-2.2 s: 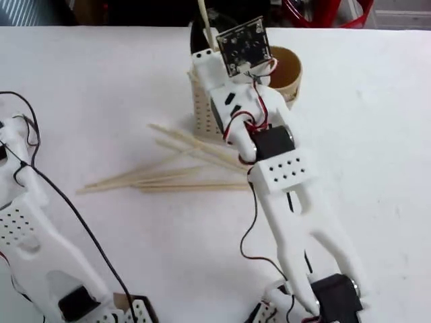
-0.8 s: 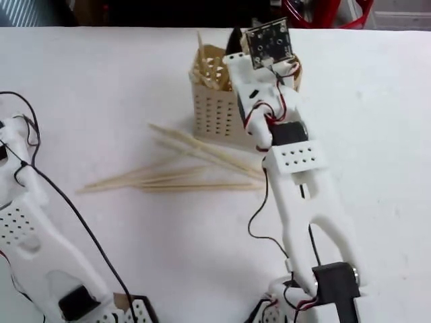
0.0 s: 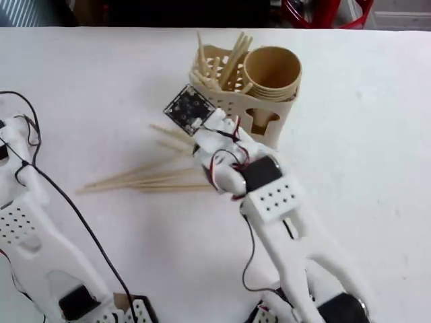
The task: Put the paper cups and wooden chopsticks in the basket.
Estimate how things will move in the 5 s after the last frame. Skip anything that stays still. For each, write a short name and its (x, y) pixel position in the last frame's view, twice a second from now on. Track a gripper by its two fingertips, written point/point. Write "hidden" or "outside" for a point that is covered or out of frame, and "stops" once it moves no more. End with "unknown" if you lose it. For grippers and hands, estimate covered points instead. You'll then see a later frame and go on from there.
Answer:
stack of brown paper cups: (271, 76) (271, 76) (271, 76) (271, 76) (270, 75) (268, 74) (266, 74) (263, 77) stops
wooden chopstick: (139, 170) (139, 170) (139, 170) (139, 170) (139, 170) (139, 170) (139, 170) (139, 170) (139, 170) (136, 166) (124, 156)
left gripper: (19, 145)/(29, 152) (23, 139)/(35, 148) (53, 123)/(68, 133) (110, 131)/(126, 143) (126, 138)/(143, 150) (143, 146)/(160, 158) (151, 155)/(168, 168) (135, 157)/(152, 171) (130, 151)/(147, 166) (132, 154)/(144, 166) (126, 153)/(132, 160)
right gripper: (199, 149)/(215, 139) (217, 184)/(232, 174) (270, 207)/(288, 198) (288, 232)/(304, 224) (289, 234)/(303, 226) (289, 236)/(303, 228) stops

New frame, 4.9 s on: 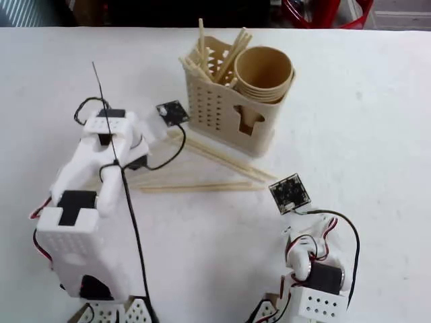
wooden chopstick: (131, 160) (115, 131) (172, 61) (218, 44) hidden (209, 82) stops
left gripper: (133, 157)/(139, 165) (116, 126)/(122, 132) (170, 55)/(177, 59) (224, 27)/(232, 30) (213, 24)/(230, 24) (189, 32)/(210, 38) (124, 108)/(139, 120) (130, 141)/(145, 154) (136, 167)/(150, 182) (143, 170)/(155, 183) (145, 171)/(155, 181)

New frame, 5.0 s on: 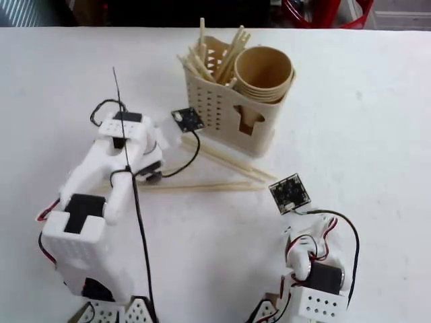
wooden chopstick: (139, 178) (139, 175) (140, 166) (106, 141) (112, 110) (179, 69) (217, 44) (211, 44) (204, 44) (204, 45) (207, 71)
left gripper: (145, 171)/(155, 181) (148, 169)/(155, 178) (148, 160)/(154, 168) (117, 126)/(123, 132) (124, 87)/(131, 91) (188, 42)/(196, 45) (223, 15)/(231, 18) (214, 15)/(222, 18) (205, 15)/(213, 18) (204, 15)/(215, 18) (204, 18)/(223, 20)

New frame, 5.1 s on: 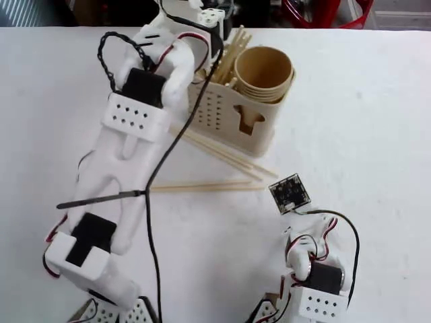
beige perforated basket: (238, 99) (238, 99) (238, 99) (238, 98) (239, 98) (240, 99) (255, 105) (286, 121) (308, 129) (302, 138) (286, 165)
stack of brown paper cups: (263, 77) (263, 77) (263, 77) (263, 76) (265, 76) (268, 81) (286, 89) (316, 104) (341, 116) (335, 133) (313, 184)
wooden chopstick: (223, 73) (223, 73) (223, 73) (224, 72) (226, 71) (228, 74) (244, 82) (269, 103) (294, 102) (287, 119) (264, 168)
wooden chopstick: (209, 82) (209, 82) (209, 82) (210, 81) (212, 80) (214, 83) (230, 94) (260, 119) (281, 113) (273, 127) (249, 168)
wooden chopstick: (207, 77) (207, 77) (207, 77) (208, 76) (211, 75) (212, 79) (229, 90) (259, 116) (279, 109) (272, 124) (248, 167)
left gripper: (203, 18)/(226, 20) (153, 69)/(176, 72) (113, 117)/(136, 121) (112, 117)/(135, 119) (112, 117)/(135, 119) (112, 117)/(135, 119) (112, 117)/(135, 119) (112, 117)/(135, 119) (115, 117)/(139, 120) (152, 120)/(170, 132) (166, 125)/(176, 142)
right gripper: (290, 237)/(303, 229) (308, 214)/(327, 209) (316, 171)/(342, 168) (275, 85)/(303, 84) (277, 84)/(297, 85) (283, 90)/(294, 92) (302, 98)/(312, 100) (333, 111)/(343, 114) (354, 127)/(364, 131) (351, 142)/(361, 145) (334, 186)/(345, 186)

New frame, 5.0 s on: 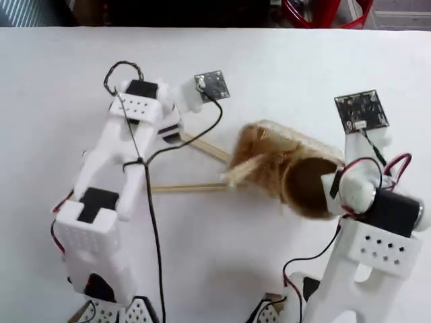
beige perforated basket: (286, 165) (299, 145) (297, 116) stops
stack of brown paper cups: (313, 184) (336, 137) (330, 85) (332, 90) stops
wooden chopstick: (264, 168) (282, 149) (280, 96) (276, 92) stops
wooden chopstick: (249, 168) (269, 154) (267, 101) stops
wooden chopstick: (248, 167) (270, 152) (268, 97) stops
wooden chopstick: (207, 151) (207, 151) (207, 151) (207, 151) (207, 151) (208, 150) (179, 147) (131, 143) (113, 142) stops
left gripper: (166, 125)/(176, 142) (193, 111)/(206, 128) (182, 109)/(194, 128) (172, 120)/(179, 138) (174, 129)/(177, 147) (173, 136)/(174, 147) (148, 144)/(150, 152) (106, 153)/(112, 160) (86, 145)/(97, 153) (89, 128)/(104, 138) (98, 125)/(115, 136)
right gripper: (334, 186)/(345, 186) (348, 138)/(360, 139) (344, 106)/(363, 108) (342, 145)/(363, 146) (315, 216)/(333, 213) (311, 223)/(329, 218) (309, 227)/(326, 222) (308, 228)/(325, 223) (308, 229)/(325, 223) (303, 233)/(320, 228) (300, 237)/(316, 232)

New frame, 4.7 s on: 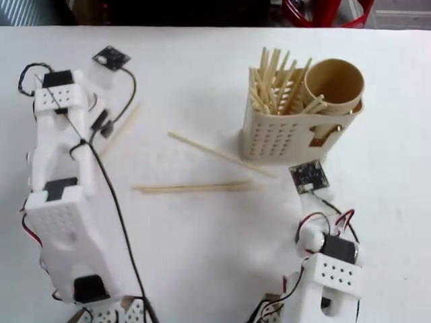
wooden chopstick: (113, 143) (113, 143) (113, 143) (113, 143) (109, 138) (146, 114) (207, 87) (293, 76) (310, 70) (313, 66) (315, 64)
left gripper: (92, 122)/(108, 133) (102, 126)/(119, 138) (111, 130)/(129, 142) (110, 135)/(125, 146) (106, 134)/(115, 141) (148, 106)/(155, 111) (215, 71)/(222, 76) (305, 48)/(312, 54) (317, 47)/(326, 52) (308, 39)/(321, 44) (313, 47)/(329, 52)

